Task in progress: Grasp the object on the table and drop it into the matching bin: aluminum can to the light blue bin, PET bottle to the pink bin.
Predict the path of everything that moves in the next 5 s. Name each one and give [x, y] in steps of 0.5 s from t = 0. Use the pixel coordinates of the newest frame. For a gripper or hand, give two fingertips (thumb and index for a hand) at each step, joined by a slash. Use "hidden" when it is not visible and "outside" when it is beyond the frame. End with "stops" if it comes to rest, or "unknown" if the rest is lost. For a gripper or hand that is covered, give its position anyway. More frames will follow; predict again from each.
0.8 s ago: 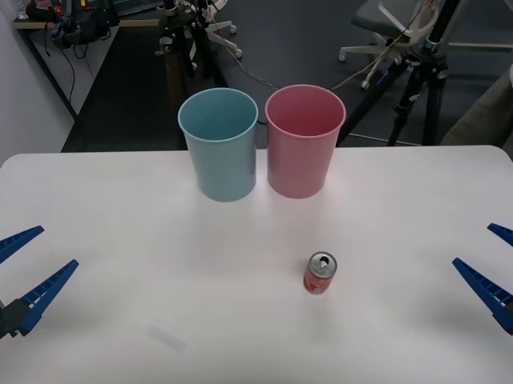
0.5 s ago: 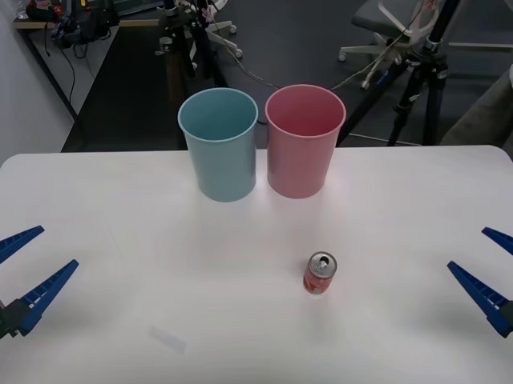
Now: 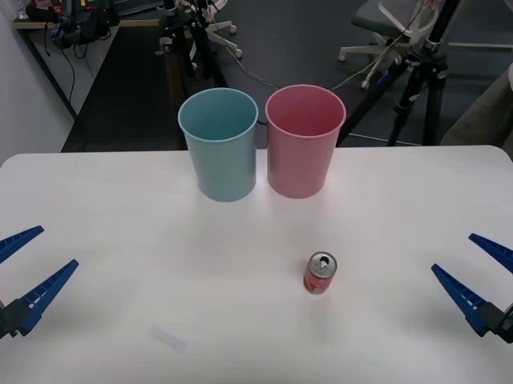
red aluminum can: [320, 273] [320, 273] [320, 273] [320, 273] [320, 273] [320, 273] [320, 273] [320, 273] [317, 274] [315, 273] [314, 258]
hand on the left: outside outside outside [503, 33]/[486, 48] [496, 29]/[480, 44] [489, 24]/[473, 41] [485, 21]/[470, 38] [483, 18]/[467, 36] [482, 18]/[466, 35] [483, 15]/[467, 32] [484, 10]/[468, 26]
hand on the right: outside outside outside [510, 51]/[511, 72] [504, 46]/[510, 68] [498, 41]/[508, 64] [497, 37]/[506, 60] [497, 33]/[505, 58] [497, 32]/[505, 57] [498, 31]/[506, 55] [503, 22]/[507, 47]
robot's right gripper: [440, 267]/[473, 239] [409, 289]/[447, 258] [374, 325]/[411, 285] [348, 334]/[384, 294] [327, 315]/[364, 279] [308, 299]/[345, 267] [298, 284]/[335, 254] [290, 279]/[328, 250] [294, 273]/[318, 255] [304, 266]/[306, 264] [301, 251]/[303, 249]

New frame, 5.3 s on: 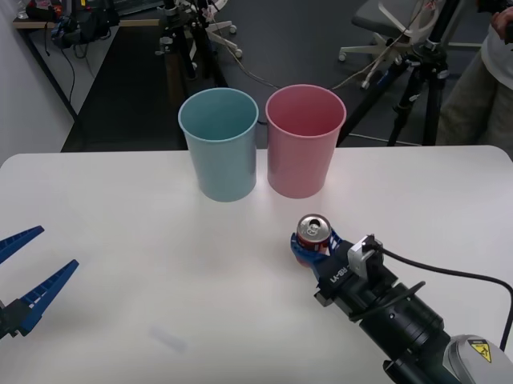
red aluminum can: [313, 241] [313, 201] [291, 143] [264, 82] [236, 58] [224, 63] hidden hidden hidden hidden hidden
hand on the right: [509, 11]/[507, 38] [506, 3]/[509, 21] outside outside outside outside outside outside outside outside outside
robot's right gripper: [299, 230]/[302, 228] [299, 188]/[302, 186] [279, 131]/[282, 130] [252, 67]/[255, 66] [225, 45]/[228, 44] [214, 55]/[218, 54] [199, 60]/[233, 50] [192, 62]/[241, 48] [197, 61]/[247, 48] [245, 99]/[294, 76] [332, 158]/[373, 126]

